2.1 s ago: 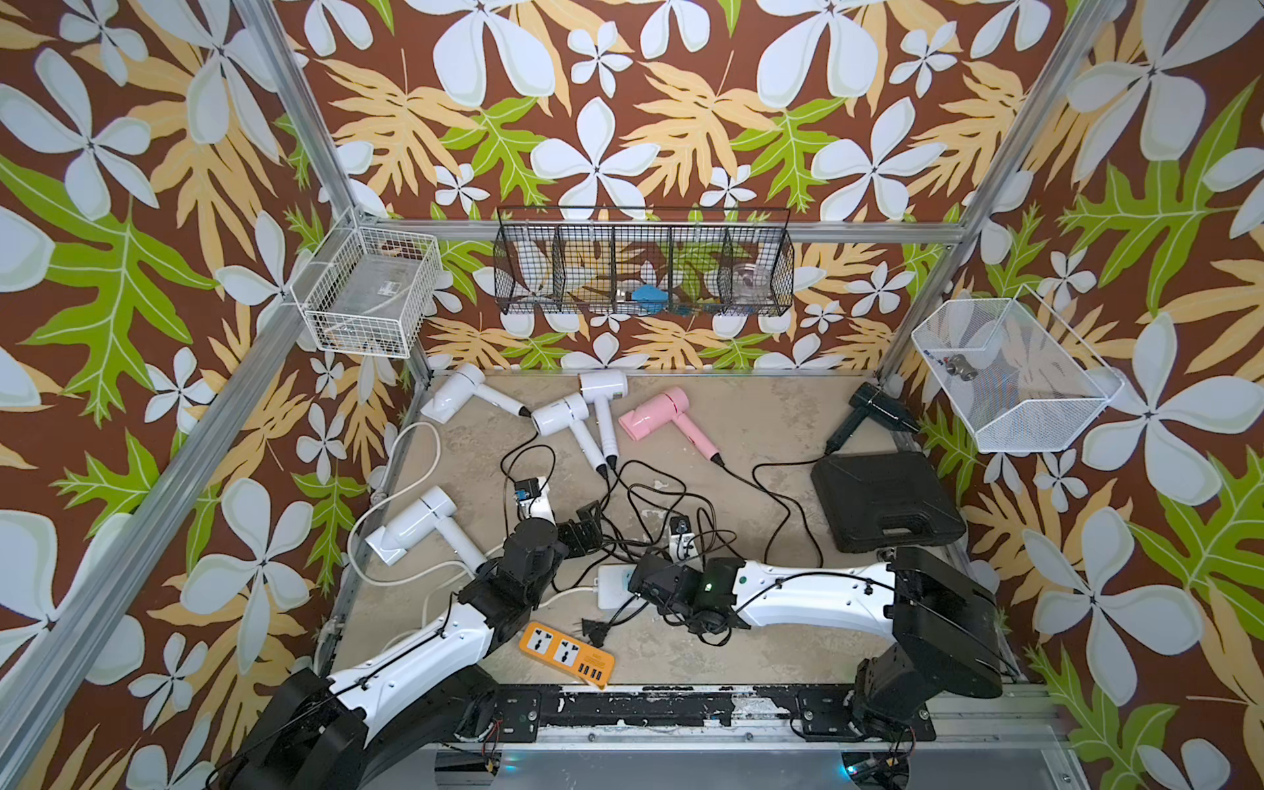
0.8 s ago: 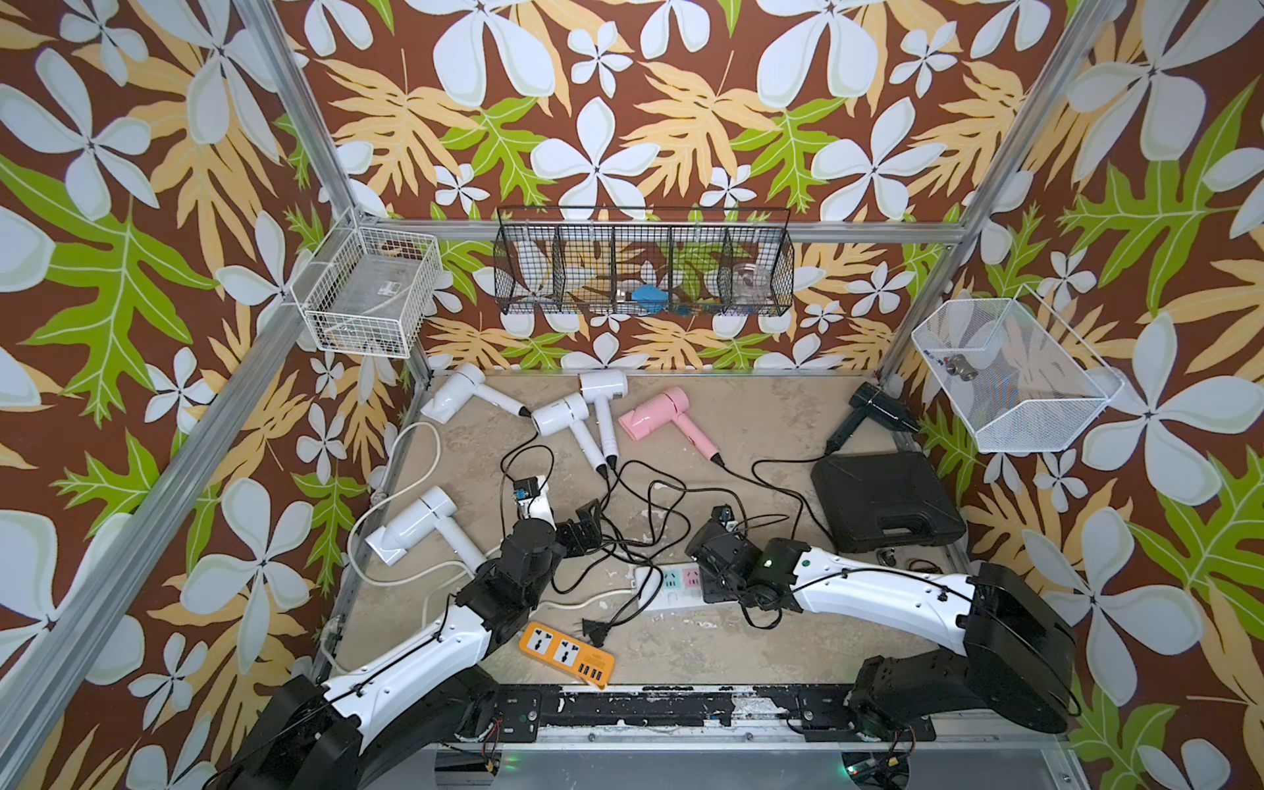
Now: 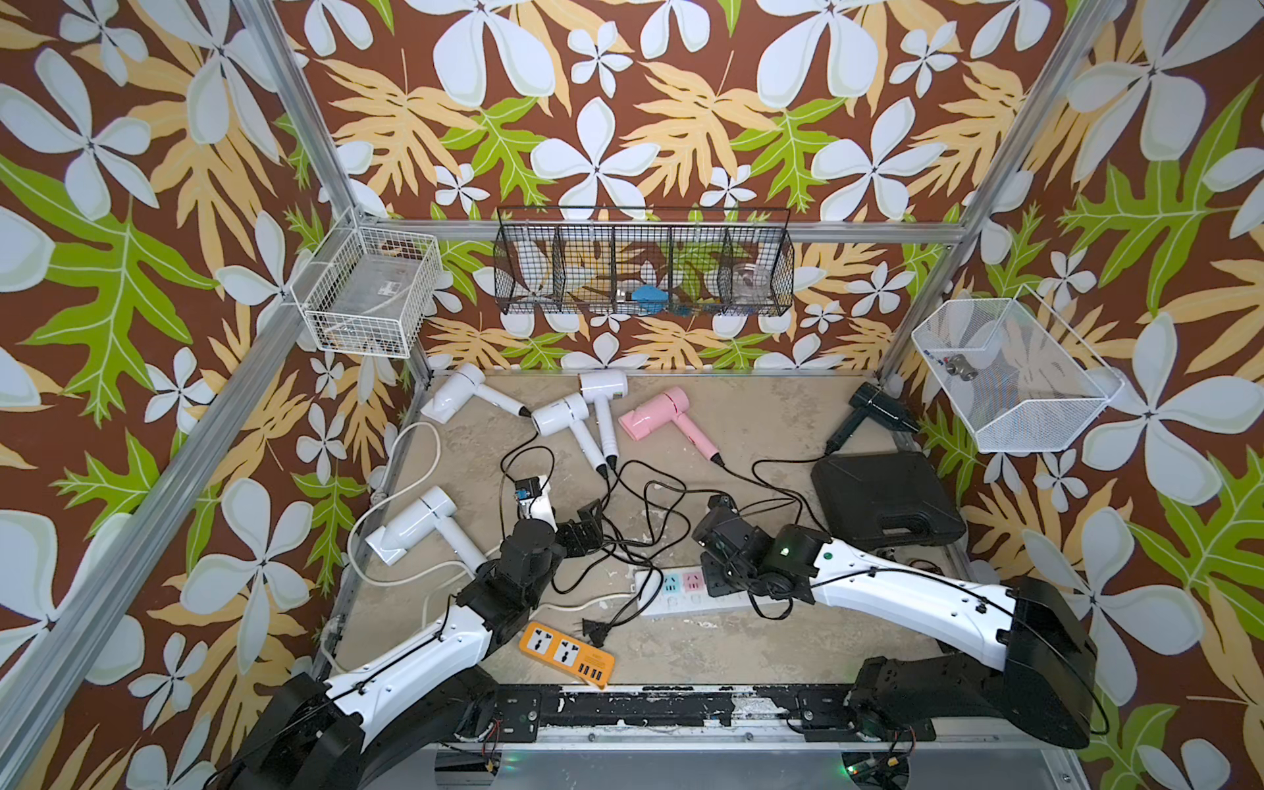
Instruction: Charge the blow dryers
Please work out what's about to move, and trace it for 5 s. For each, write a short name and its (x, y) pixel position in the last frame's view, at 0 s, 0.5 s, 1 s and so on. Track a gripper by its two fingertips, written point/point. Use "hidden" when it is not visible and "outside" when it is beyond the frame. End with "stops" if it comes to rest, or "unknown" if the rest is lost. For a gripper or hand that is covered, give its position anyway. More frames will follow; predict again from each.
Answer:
robot's left gripper: (554, 509)/(599, 503) (554, 506)/(598, 501) (549, 502)/(593, 497) (547, 503)/(592, 497) (553, 501)/(597, 496) (549, 499)/(593, 492) (556, 500)/(597, 495) (553, 519)/(590, 501) (541, 548)/(569, 520) (557, 560)/(579, 535) (561, 559)/(580, 534)
robot's right gripper: (706, 571)/(727, 566) (699, 568)/(740, 552) (714, 521)/(759, 504) (778, 498)/(819, 505) (798, 503)/(839, 514) stops

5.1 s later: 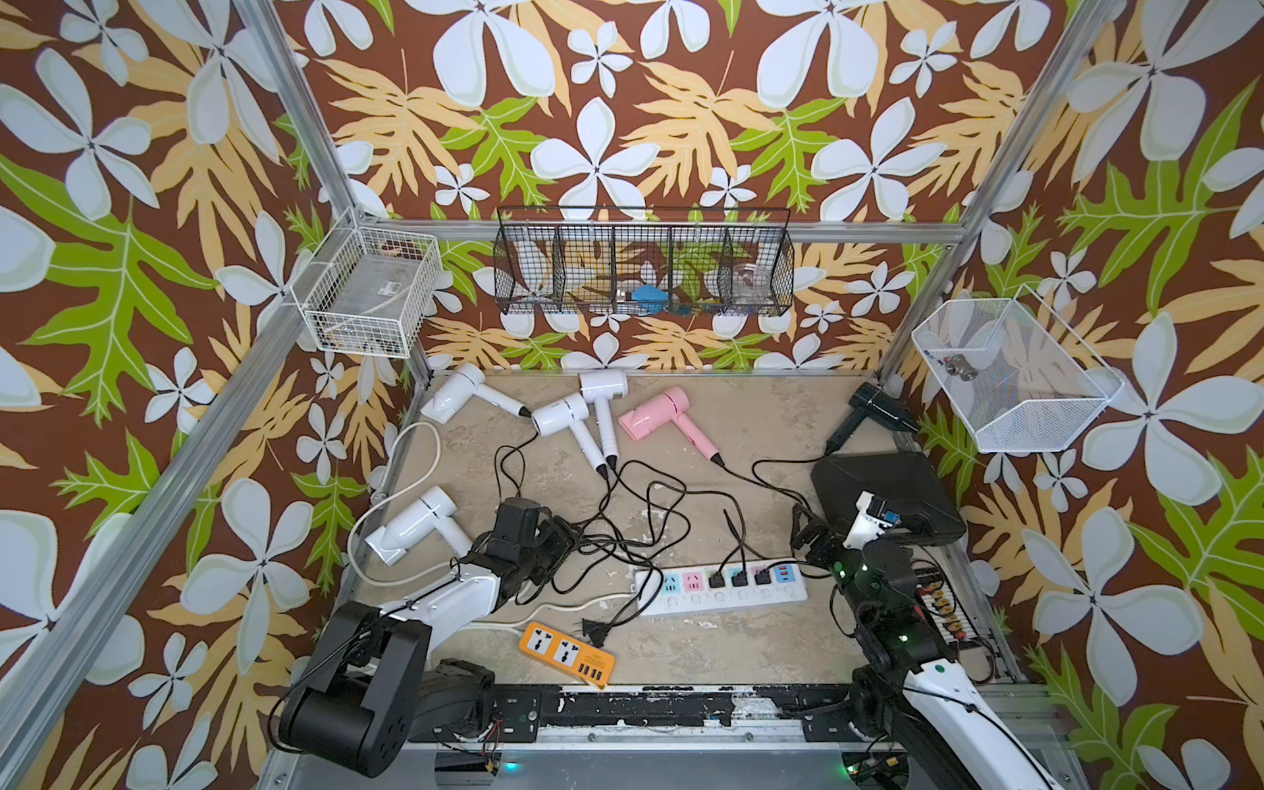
black dryer plug: (569, 543) (569, 543) (572, 537) (579, 510) (586, 468) (590, 480) (596, 511) (600, 531) (602, 543) stops
robot's left gripper: (563, 556)/(582, 532) (570, 549)/(581, 534) (573, 542)/(578, 535) (577, 514)/(581, 508) (582, 452)/(587, 446) (588, 486)/(593, 480) (597, 517)/(600, 510) (603, 537)/(606, 529) (603, 548)/(606, 539) stops
robot's right gripper: (795, 507)/(836, 521) (794, 507)/(834, 521) (793, 507)/(833, 522) (793, 507)/(833, 521) (794, 507)/(834, 521) (766, 507)/(797, 504) (689, 562)/(703, 535) (628, 592)/(641, 569) (610, 568)/(624, 558) (607, 550)/(617, 544) (607, 550)/(611, 547)

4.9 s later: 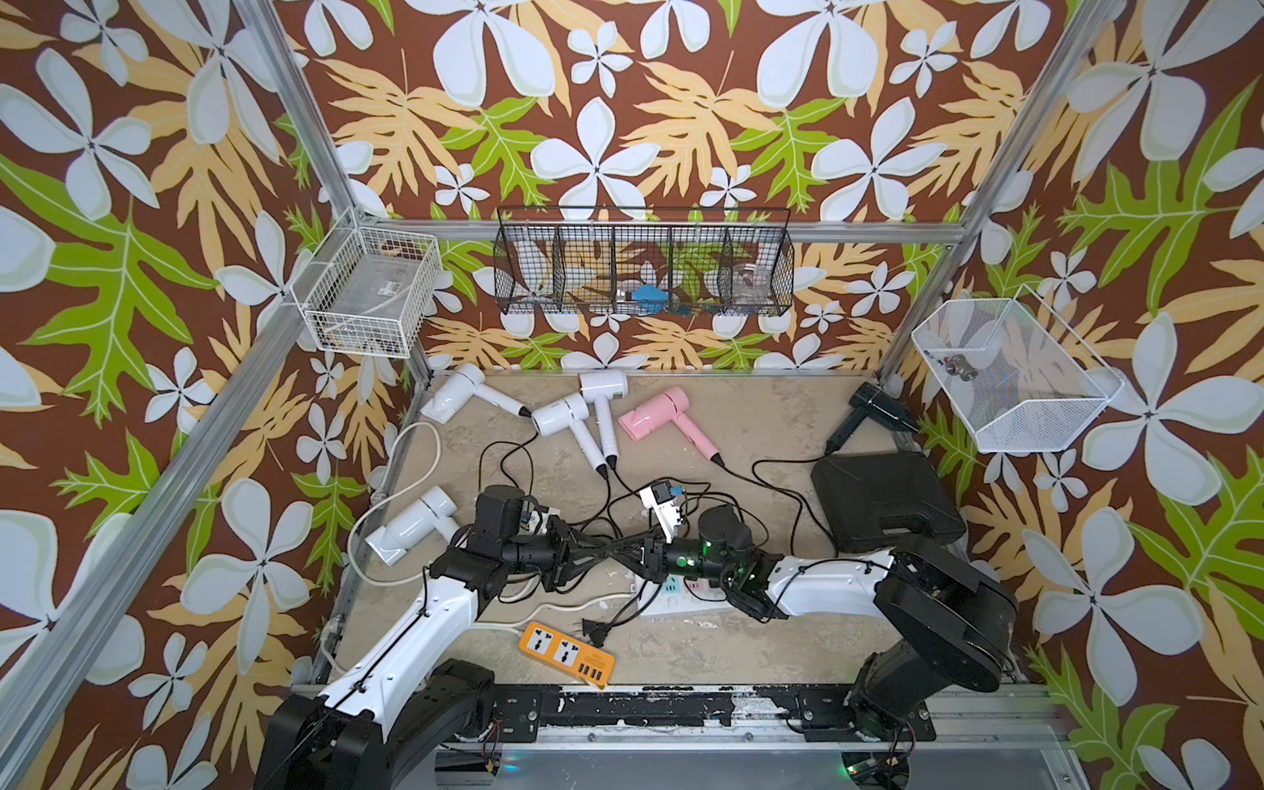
black dryer plug: (608, 547) (614, 547) (630, 545) (671, 547) hidden hidden hidden hidden hidden hidden hidden
robot's left gripper: (606, 556)/(609, 547) (605, 556)/(610, 541) (571, 506)/(595, 474) (555, 500)/(581, 474) (539, 505)/(573, 489) stops
robot's right gripper: (606, 550)/(611, 547) (608, 549)/(611, 547) (621, 542)/(625, 539) (664, 544)/(671, 541) (691, 560)/(699, 558) (701, 575)/(709, 573) (691, 581)/(700, 580) (692, 579)/(701, 579) (693, 583)/(702, 583) (694, 583)/(702, 582) (704, 562)/(713, 563)

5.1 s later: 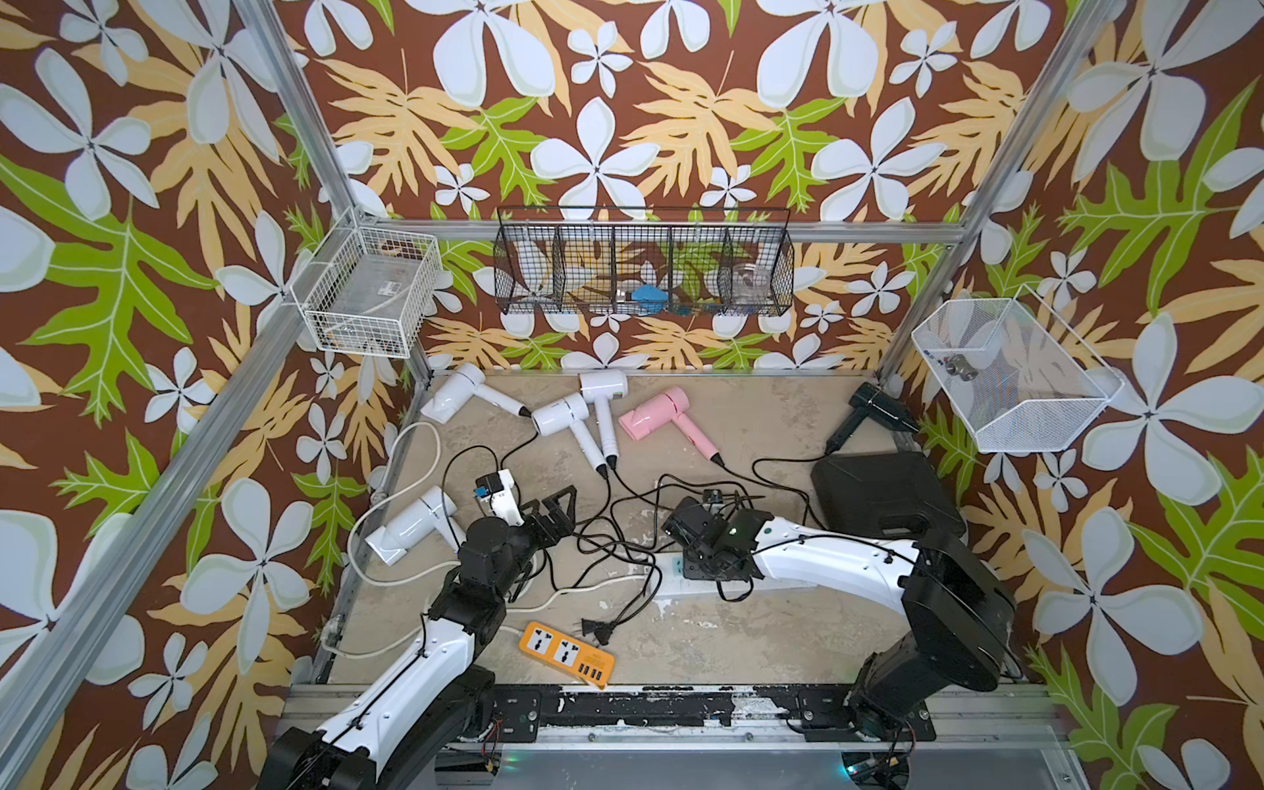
robot's left gripper: (538, 502)/(574, 489) (532, 497)/(568, 485) (532, 498)/(568, 486) (530, 490)/(564, 485) (522, 493)/(555, 492) (539, 494)/(574, 489) (602, 474)/(645, 478) (603, 529)/(645, 533) (619, 573)/(663, 586) (630, 576)/(668, 590) (657, 586)/(672, 592)
robot's right gripper: (704, 562)/(713, 562) (703, 564)/(720, 562) (695, 559)/(731, 551) (719, 512)/(768, 499) (750, 507)/(792, 506) (759, 507)/(796, 503) (772, 508)/(812, 508) stops

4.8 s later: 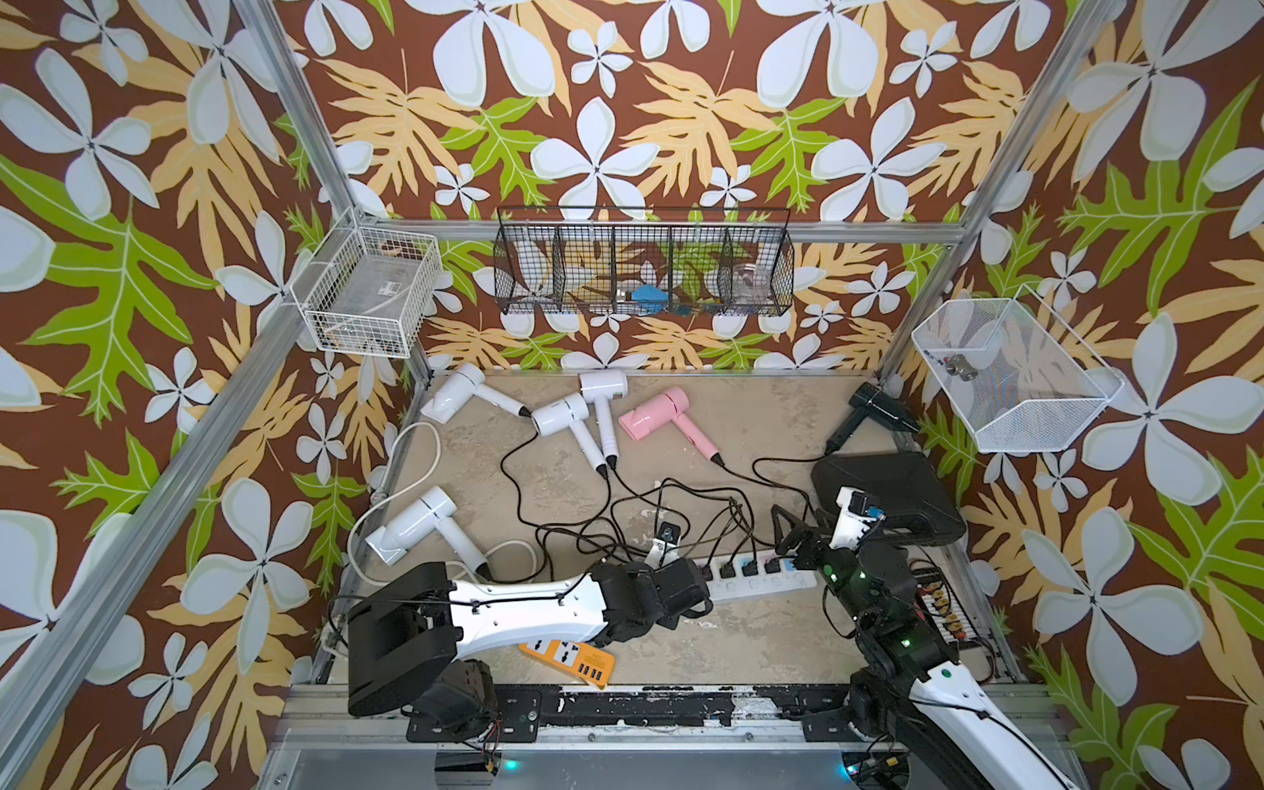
black dryer plug: (594, 632) (594, 632) (594, 632) (608, 627) (600, 619) (624, 592) (612, 585) stops
robot's left gripper: (653, 584)/(671, 591) (657, 584)/(671, 590) (660, 585)/(666, 588) (668, 552)/(671, 553) (649, 516)/(653, 516) (654, 492)/(657, 492) (642, 479)/(645, 479) (668, 516)/(670, 516) (673, 511)/(675, 511) (677, 524)/(679, 524) (674, 528)/(676, 528)
robot's right gripper: (774, 508)/(814, 512) (774, 508)/(814, 512) (774, 508)/(814, 512) (773, 508)/(813, 512) (761, 504)/(801, 505) (752, 503)/(788, 498) (722, 532)/(755, 517) (696, 562)/(725, 540) (662, 589)/(682, 561) (644, 595)/(661, 567) (635, 595)/(651, 567)

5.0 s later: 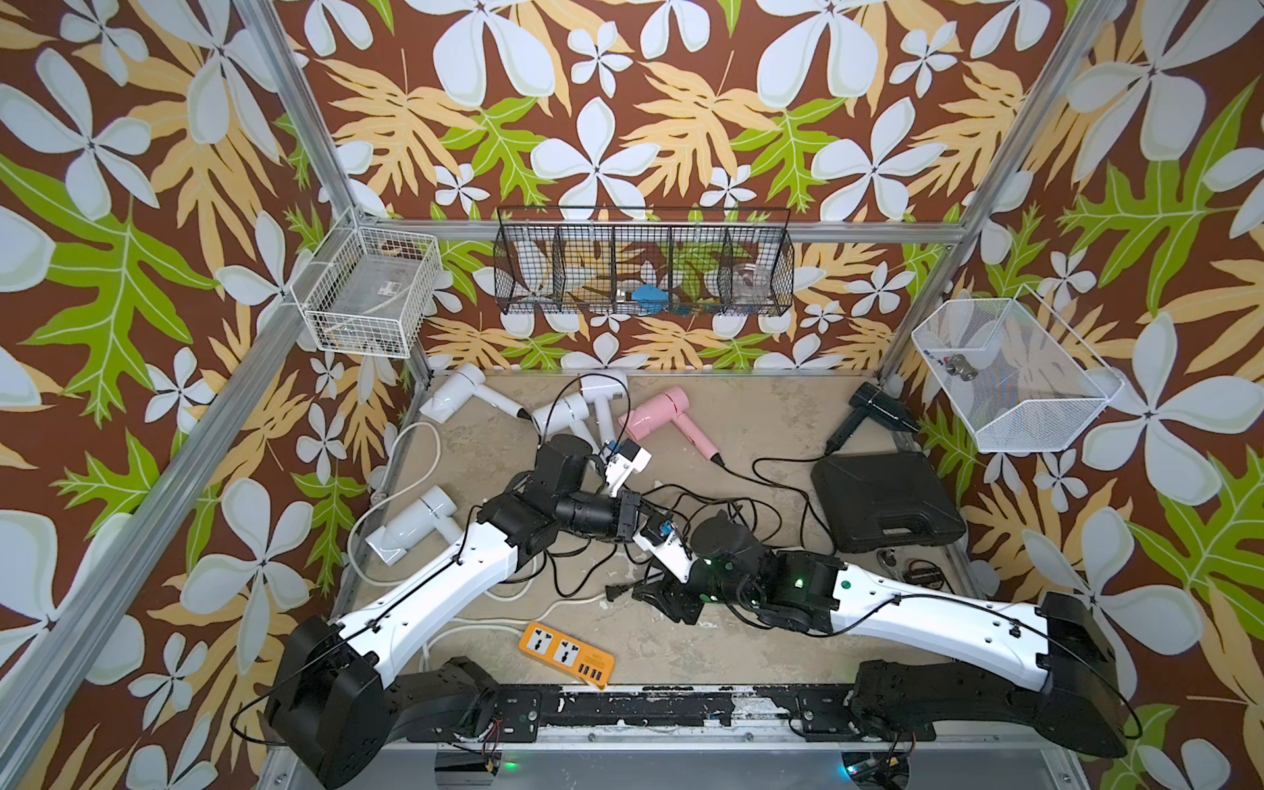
robot's left gripper: (674, 528)/(676, 528) (675, 522)/(676, 521) (675, 519)/(677, 519) (675, 522)/(676, 522) (676, 524)/(677, 523) (677, 522)/(678, 521) (676, 521)/(677, 519) (633, 509)/(657, 504) (602, 558)/(635, 560) (613, 570)/(645, 580) (618, 577)/(649, 588)
robot's right gripper: (636, 595)/(651, 567) (645, 600)/(658, 574) (641, 599)/(652, 578) (654, 581)/(672, 555) (644, 603)/(658, 568) (640, 597)/(648, 576) (642, 587)/(643, 585) (664, 554)/(667, 549) (678, 525)/(683, 521) stops

